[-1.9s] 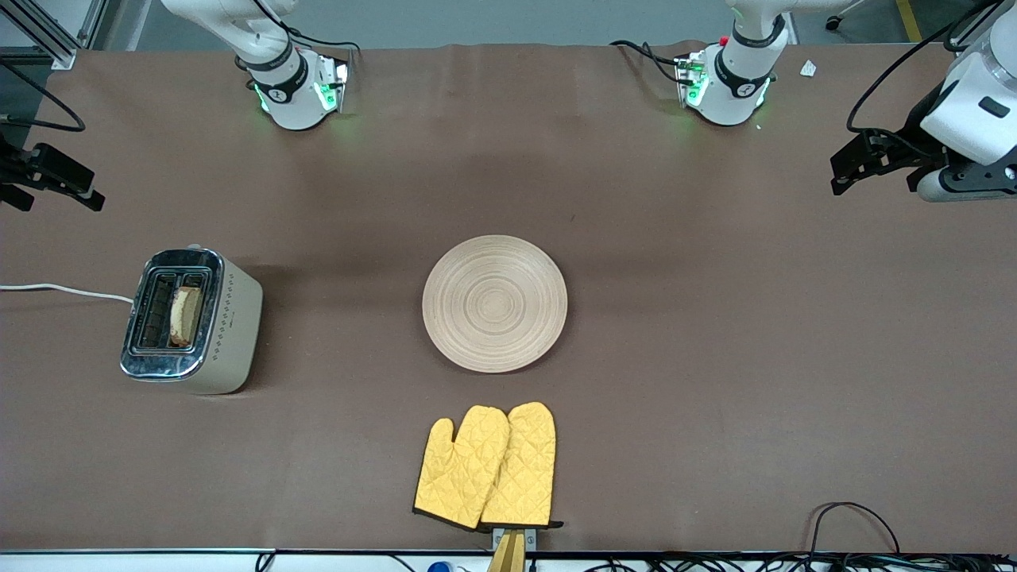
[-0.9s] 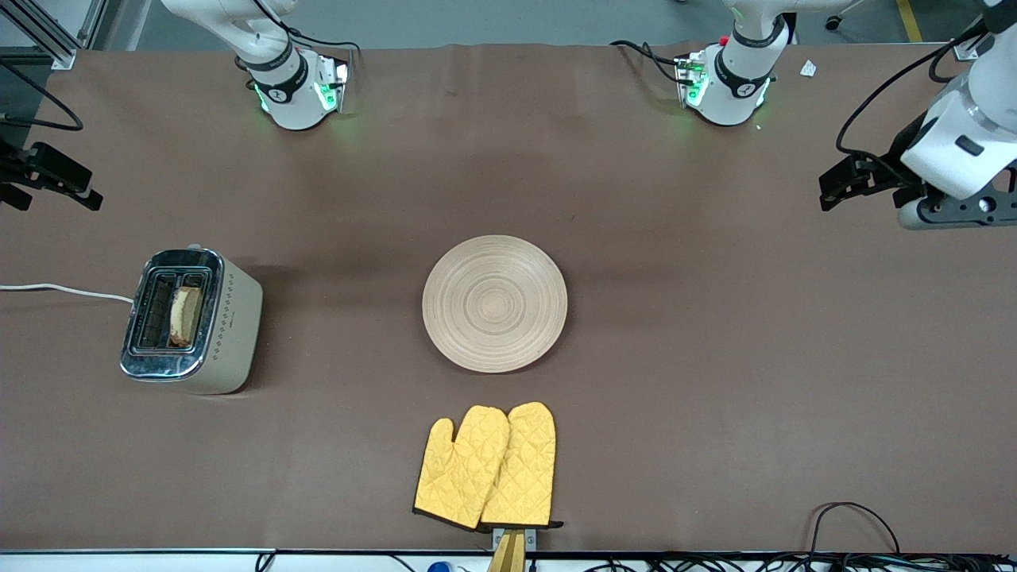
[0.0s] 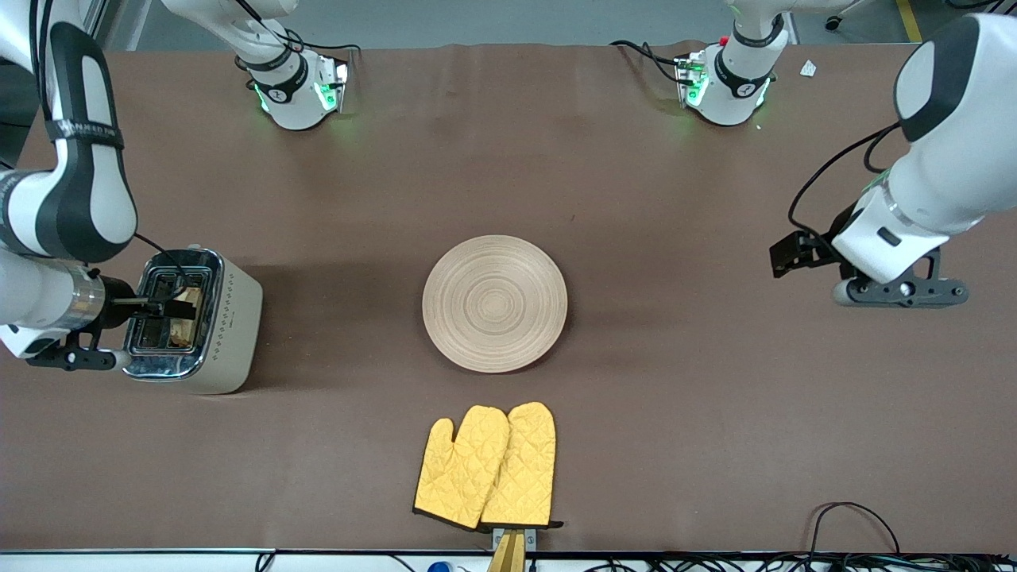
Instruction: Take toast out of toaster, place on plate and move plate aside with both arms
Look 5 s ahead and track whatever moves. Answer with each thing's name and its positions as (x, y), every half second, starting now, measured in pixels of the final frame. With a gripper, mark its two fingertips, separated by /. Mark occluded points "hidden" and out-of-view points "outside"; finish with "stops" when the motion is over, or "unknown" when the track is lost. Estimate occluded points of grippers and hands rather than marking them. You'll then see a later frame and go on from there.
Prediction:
slice of toast: (188, 316) (187, 316) (177, 313) (159, 298) (229, 285) (342, 290) (447, 303) (491, 310) (489, 311) (476, 310) (475, 310)
robot's left gripper: (777, 271)/(838, 273) (754, 303)/(811, 305) (715, 320)/(761, 320) (681, 331)/(720, 333) (656, 343)/(686, 344) (636, 343)/(659, 349) (627, 338)/(646, 344) (617, 332)/(631, 343) (603, 332)/(613, 340) (593, 326)/(601, 333) (567, 312)/(573, 321)
robot's right gripper: (140, 310)/(189, 313) (166, 312)/(190, 313) (173, 309)/(178, 309) (118, 276)/(122, 276) (174, 252)/(179, 252) (334, 270)/(338, 269) (437, 291)/(440, 291) (495, 290)/(498, 290) (472, 304)/(496, 306) (387, 340)/(430, 347) (243, 344)/(291, 352)

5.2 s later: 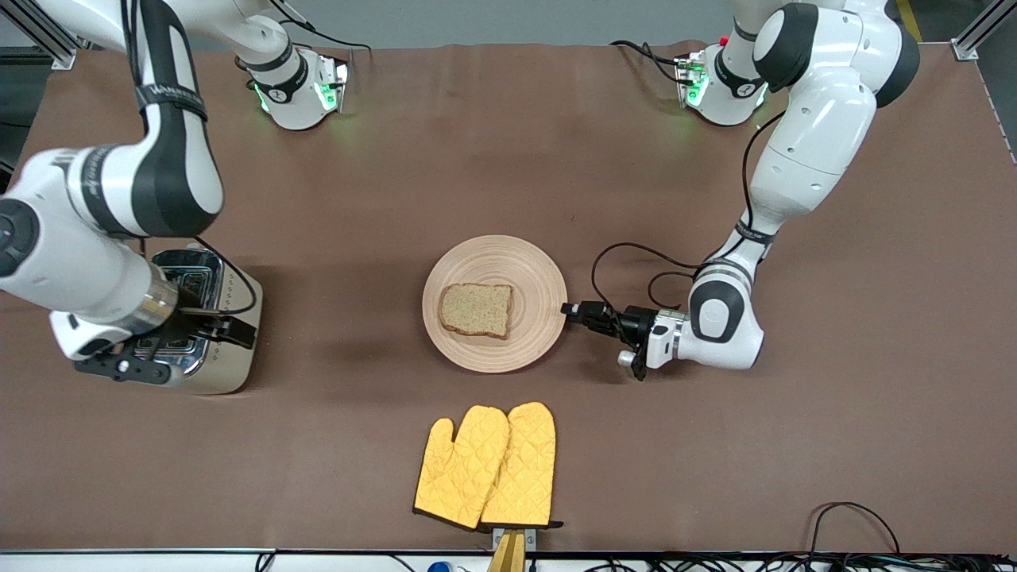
slice of toast: (475, 310) (475, 310) (476, 313) (498, 335) (591, 362) (677, 370) (712, 359) (737, 359) stops
round wooden plate: (494, 304) (494, 304) (496, 306) (517, 327) (613, 355) (698, 364) (734, 353) (756, 351) stops
robot's left gripper: (560, 307)/(565, 314) (556, 305)/(558, 307) (556, 308)/(558, 309) (580, 322)/(582, 323) (684, 348)/(686, 349) (770, 352)/(772, 353) (800, 344)/(801, 345) (821, 344)/(823, 346) (837, 351)/(851, 360) (840, 353)/(880, 364) (824, 334)/(880, 335)
robot's right gripper: (195, 335)/(247, 343) (84, 270)/(141, 280) (48, 212)/(110, 219) (44, 199)/(108, 205) stops

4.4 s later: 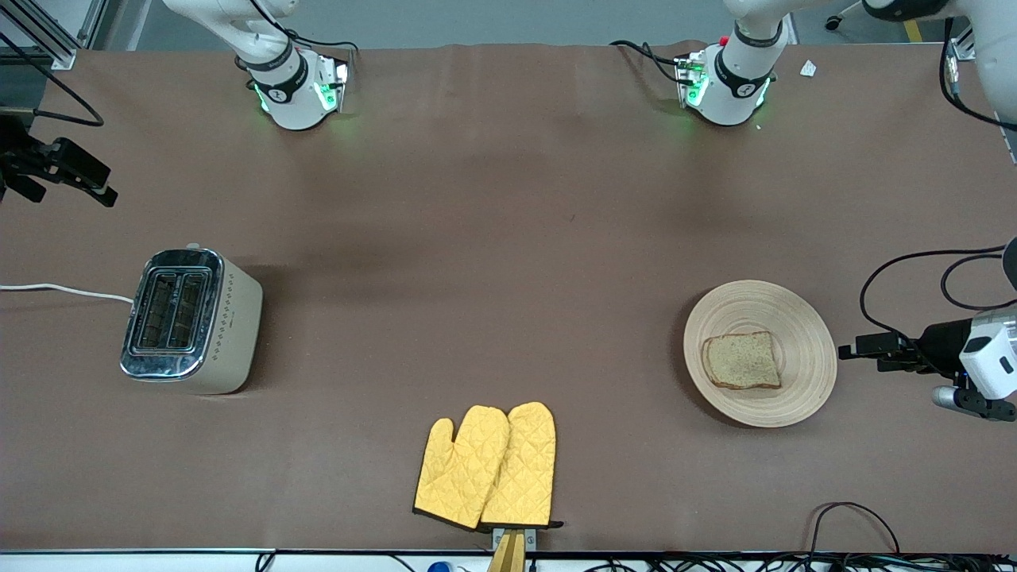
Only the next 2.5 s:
robot's left gripper: (841, 355)/(876, 366) (826, 341)/(881, 343) (827, 294)/(891, 290) (863, 234)/(933, 231) (861, 190)/(931, 186) (865, 190)/(935, 186)

